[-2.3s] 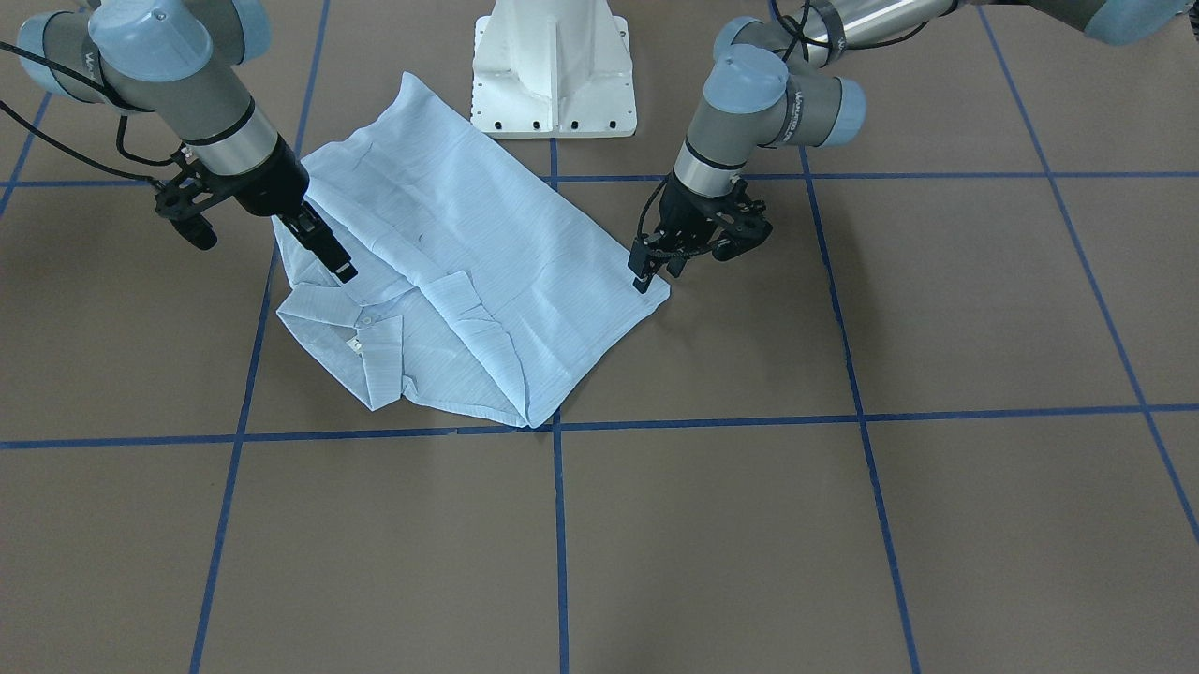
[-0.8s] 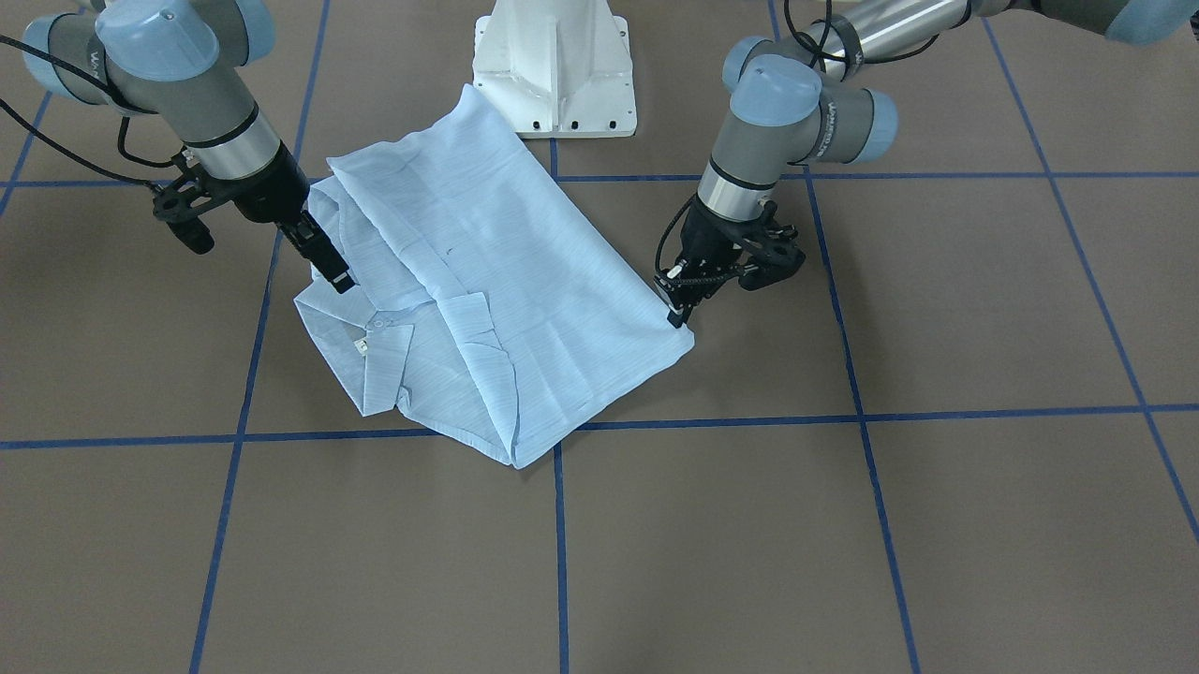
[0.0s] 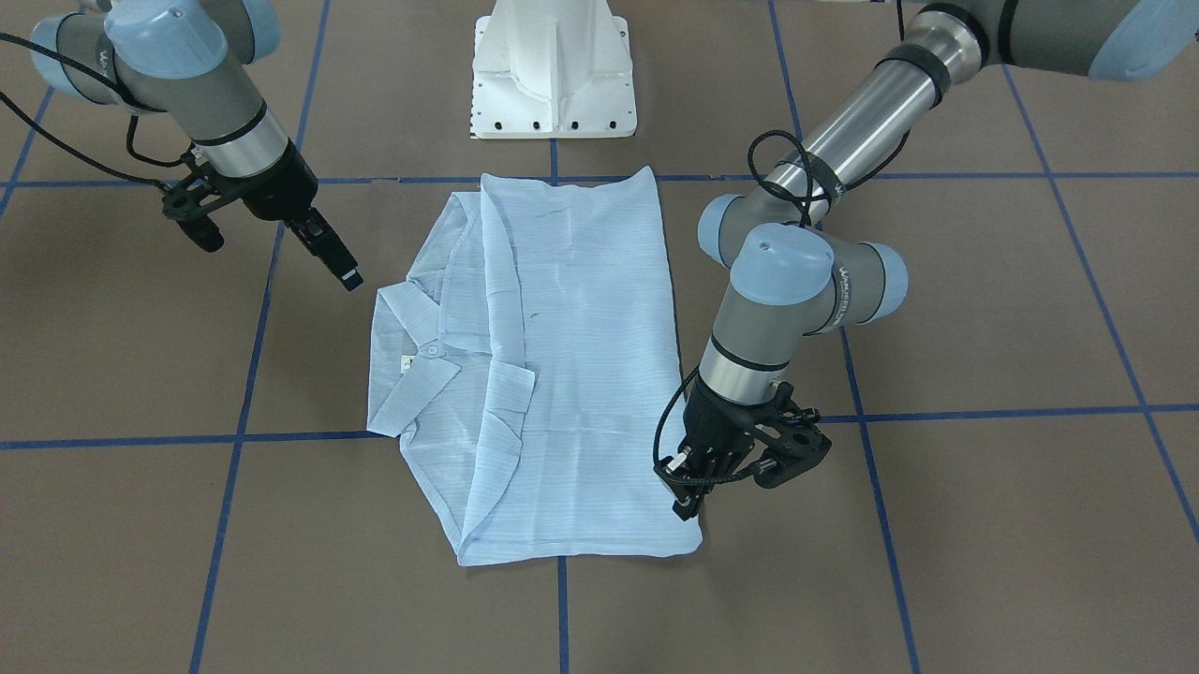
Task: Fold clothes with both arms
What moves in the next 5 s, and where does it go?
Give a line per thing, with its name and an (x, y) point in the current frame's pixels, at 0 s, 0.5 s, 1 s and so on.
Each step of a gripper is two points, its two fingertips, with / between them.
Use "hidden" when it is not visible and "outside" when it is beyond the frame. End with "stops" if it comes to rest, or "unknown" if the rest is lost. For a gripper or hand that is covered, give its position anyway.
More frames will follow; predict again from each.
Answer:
robot's left gripper: (681, 512)/(679, 513) (708, 408)/(670, 419) (734, 328)/(691, 336) (739, 323)/(696, 331) (736, 322)/(694, 330) (735, 321)/(693, 329) (734, 319)/(692, 327) (732, 314)/(690, 321) stops
robot's right gripper: (358, 287)/(325, 252) (403, 279)/(361, 254) (480, 237)/(424, 231) (512, 212)/(450, 219) (503, 221)/(443, 230) (501, 227)/(442, 236) (447, 248)/(386, 257) (386, 240)/(321, 245) (441, 221)/(378, 214) (496, 198)/(450, 176) (499, 204)/(468, 177)

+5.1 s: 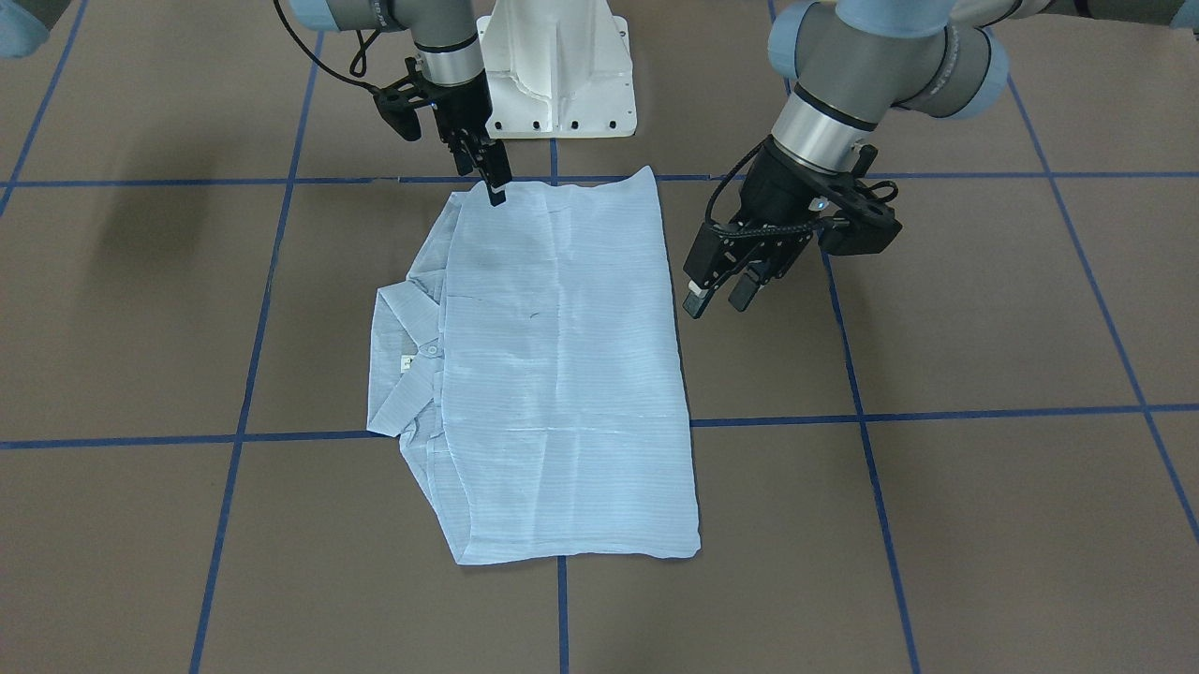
robot's left gripper: (732, 310)/(689, 316) (732, 310)/(690, 315) (732, 310)/(689, 315) (732, 309)/(689, 314) (730, 306)/(688, 311) (720, 299)/(678, 304) (671, 245)/(635, 253) (664, 202)/(632, 212) (657, 185)/(627, 195) (650, 180)/(624, 190) (634, 182)/(631, 183)
robot's right gripper: (499, 206)/(468, 178) (494, 214)/(465, 186) (486, 219)/(460, 193) (478, 221)/(455, 197) (469, 213)/(466, 209) (466, 203)/(465, 202) stops

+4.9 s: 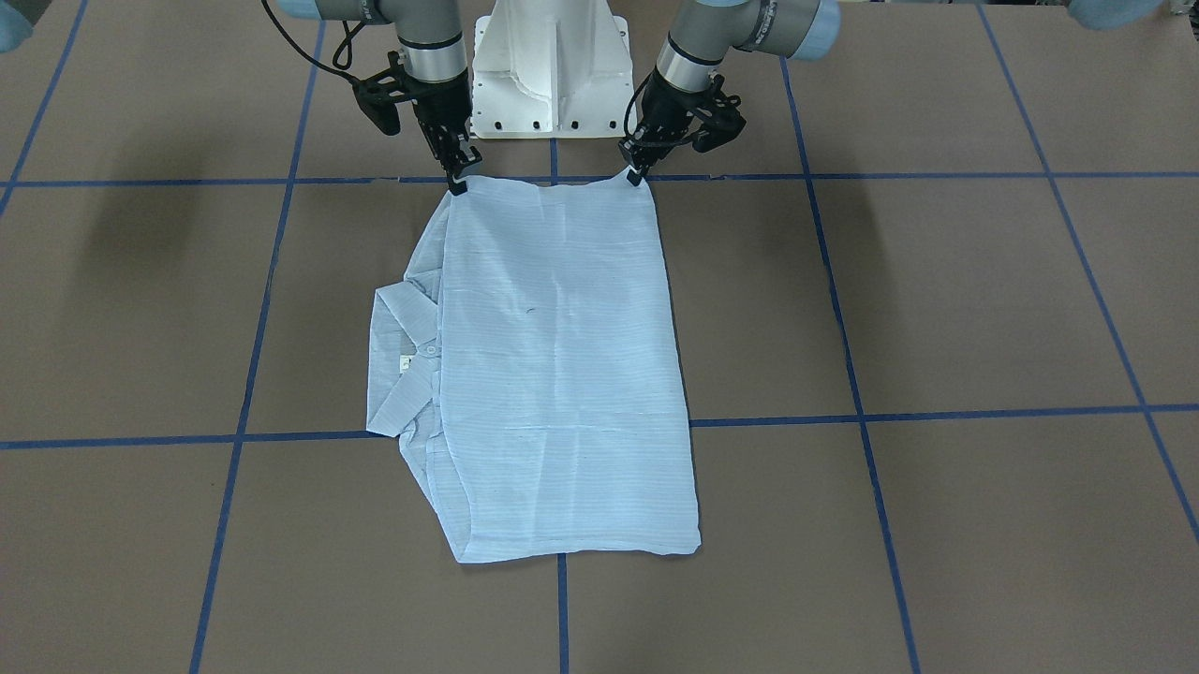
light blue shirt: (547, 373) (542, 347) (538, 325) (539, 341) (540, 356) (541, 372) (541, 383) stops
robot's left gripper: (637, 182)/(630, 185) (621, 160)/(621, 160) (605, 99)/(605, 99) (621, 142)/(621, 142) (645, 251)/(645, 251) (648, 341)/(647, 341) (656, 428)/(655, 429) (688, 473)/(678, 477) (710, 472)/(677, 486) (761, 446)/(722, 450) (968, 422)/(921, 412)
robot's right gripper: (460, 196)/(459, 195) (461, 186)/(461, 185) (449, 143)/(449, 143) (435, 170)/(434, 170) (431, 254)/(430, 254) (436, 332)/(436, 331) (444, 419)/(443, 419) (439, 491)/(419, 468) (415, 513)/(372, 466) (277, 514)/(226, 474) (44, 502)/outside

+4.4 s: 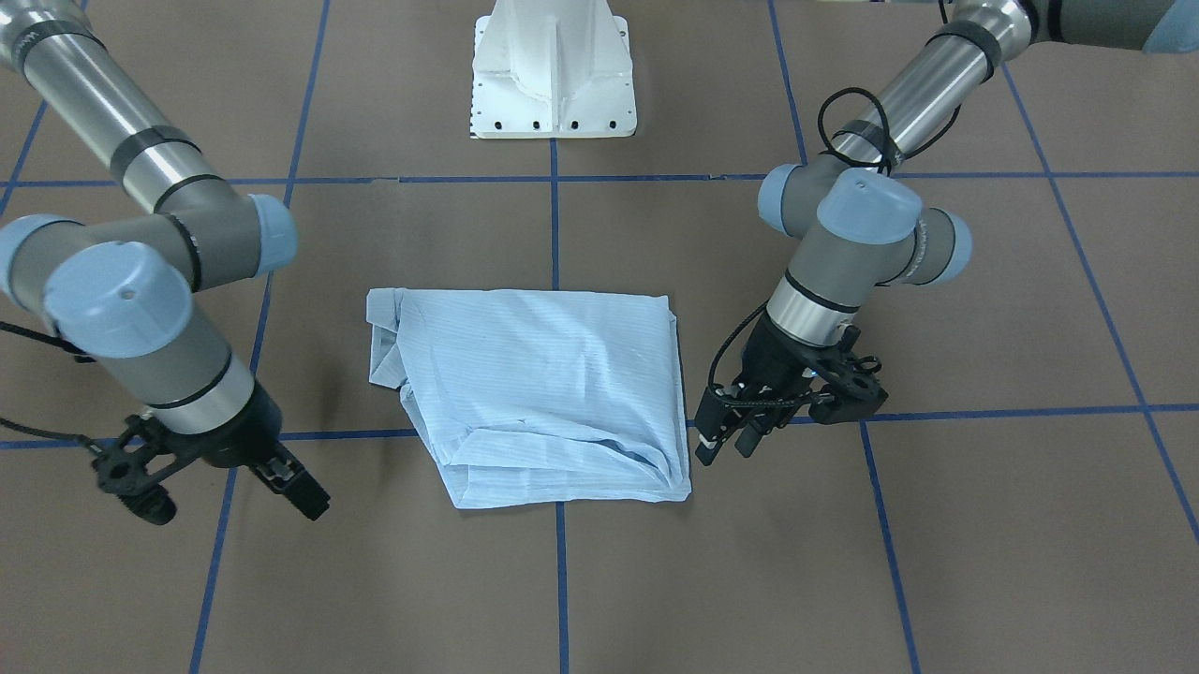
robot's left gripper: (738, 454)/(701, 461) (907, 426)/(861, 419) (1186, 393)/(1105, 371) outside outside outside outside outside outside outside outside
robot's right gripper: (320, 513)/(272, 471) (99, 510)/(30, 489) outside outside outside outside outside outside outside outside outside

